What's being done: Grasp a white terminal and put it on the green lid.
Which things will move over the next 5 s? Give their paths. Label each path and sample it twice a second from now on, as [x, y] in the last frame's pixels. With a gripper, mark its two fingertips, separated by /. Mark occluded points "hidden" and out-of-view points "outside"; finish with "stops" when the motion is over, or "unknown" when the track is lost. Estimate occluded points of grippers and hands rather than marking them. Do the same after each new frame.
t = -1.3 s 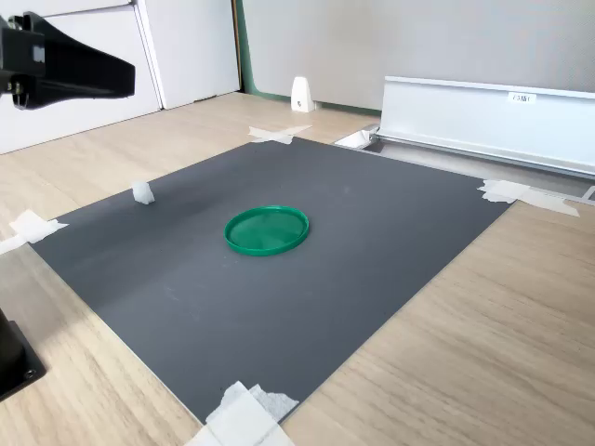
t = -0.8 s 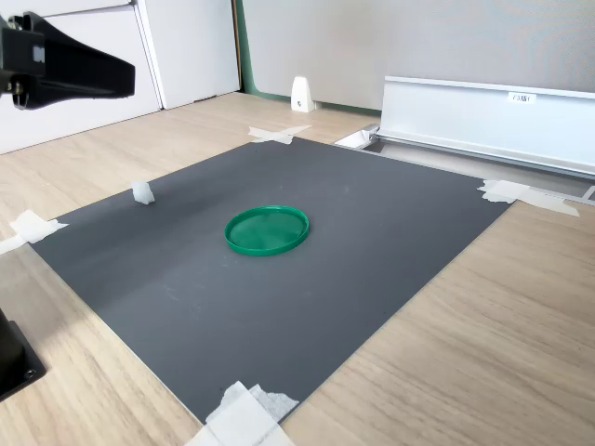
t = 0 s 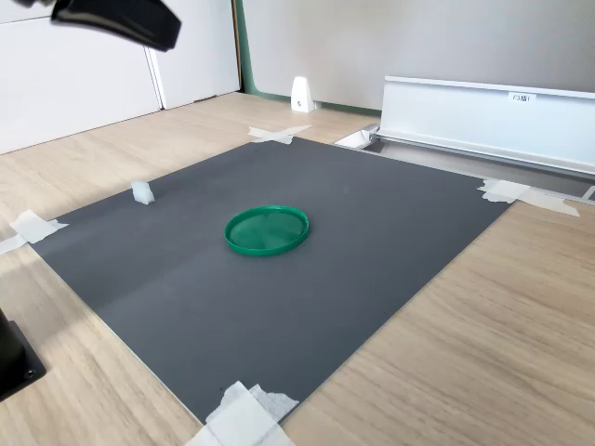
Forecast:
white terminal block: [142, 192] [142, 192] [142, 192] [142, 192] [142, 192] [142, 192] [142, 192] [142, 192] [142, 192] [143, 192] [165, 131]
gripper: [170, 33]/[170, 33] [170, 44]/[170, 44] [92, 75]/[96, 73] [75, 112]/[129, 79] [90, 123]/[148, 96] [81, 146]/[137, 121] [107, 184]/[157, 157] [116, 197]/[165, 171] [122, 204]/[168, 179] [137, 200]/[153, 193] [150, 140]/[157, 137]

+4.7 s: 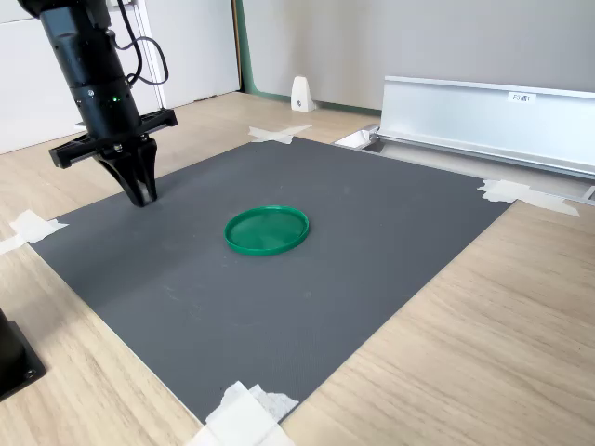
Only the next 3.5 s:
white terminal block: [143, 191] [179, 90] [241, 120] [257, 176] [261, 205] [266, 220] stops
gripper: [141, 198]/[149, 195] [180, 98]/[188, 95] [252, 114]/[262, 111] [255, 189]/[264, 186] [258, 213]/[268, 210] [241, 222]/[285, 212] outside outside

